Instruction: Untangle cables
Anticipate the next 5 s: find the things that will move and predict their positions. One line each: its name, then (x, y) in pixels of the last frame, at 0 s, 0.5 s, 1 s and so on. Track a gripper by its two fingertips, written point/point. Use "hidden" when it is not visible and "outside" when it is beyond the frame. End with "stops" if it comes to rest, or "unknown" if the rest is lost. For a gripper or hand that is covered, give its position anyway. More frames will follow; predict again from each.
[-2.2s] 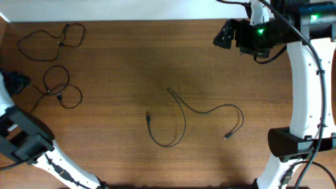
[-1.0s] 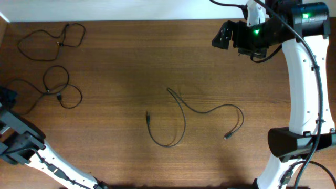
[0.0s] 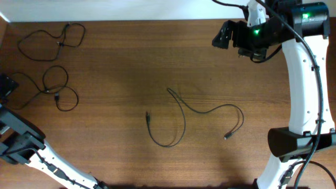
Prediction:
thin black USB cable: (192, 118) (192, 118) (192, 118) (192, 118) (192, 118) (192, 118) (190, 115) (185, 101) (167, 87) (146, 89) (101, 105)
robot's left gripper: outside/(13, 87) (8, 75)/(17, 49) (118, 71)/(138, 62) (159, 108)/(183, 103) (164, 98)/(186, 91) (165, 100)/(183, 93) (170, 96)/(175, 95) (178, 75)/(178, 75) (160, 49)/(160, 49) (120, 64)/(120, 64) (88, 70)/(88, 70)
robot's right gripper: (213, 43)/(237, 51) (214, 46)/(239, 54) (213, 60)/(237, 69) (266, 58)/(291, 74) (256, 59)/(282, 73) (255, 59)/(281, 73) stops

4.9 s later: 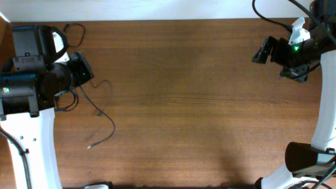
thin black USB cable: (98, 105) (112, 105) (97, 116) (81, 121) (64, 126) (49, 133) (45, 134) (43, 134) stops
robot's left gripper: (86, 70)/(86, 70) (96, 78)/(96, 78) (66, 97)/(66, 97) (35, 109)/(35, 109) (16, 120)/(16, 120) outside outside outside/(5, 121) outside/(12, 123) outside (19, 92)/(42, 85)

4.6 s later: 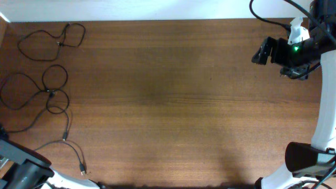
robot's left gripper: outside (30, 84)/(52, 80) (31, 102)/(54, 90) (41, 112)/(51, 108) (48, 108)/(48, 108) (58, 94)/(58, 94) (44, 89)/(56, 79) (44, 118)/(59, 98) (56, 119)/(58, 116) (59, 130)/(61, 128) (49, 140)/(61, 126)

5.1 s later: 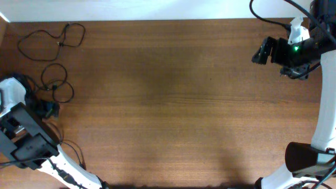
robot's left gripper: (42, 137)/(57, 118) (18, 156)/(27, 131) outside outside outside outside outside/(5, 134) outside/(7, 131) outside (64, 84)/(80, 64) (87, 116)/(117, 113)
robot's right gripper: (253, 60)/(279, 71) (253, 59)/(279, 70) (253, 59)/(279, 70) (253, 59)/(279, 70) (252, 59)/(278, 71) (252, 59)/(278, 71) (252, 59)/(279, 71) (252, 60)/(278, 72) (269, 69)/(301, 78) (263, 119)/(296, 124) (260, 116)/(292, 122)

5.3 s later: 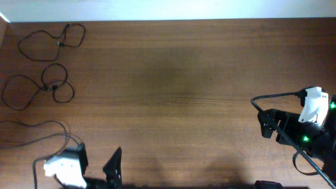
robot's left gripper: (85, 143)/(119, 147) (85, 153)/(119, 155) (96, 180)/(127, 179) stops
robot's right gripper: (259, 114)/(290, 120) (259, 114)/(290, 120) (259, 114)/(290, 120) (259, 114)/(289, 119) (247, 115)/(275, 115) (239, 116)/(265, 111) (241, 114)/(268, 112) stops

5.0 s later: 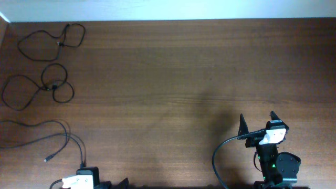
robot's left gripper: (96, 180)/(127, 179) (96, 180)/(127, 179) (99, 128)/(128, 133) (98, 108)/(127, 112) (84, 110)/(113, 109) (91, 116)/(119, 115) (87, 116)/(116, 114) stops

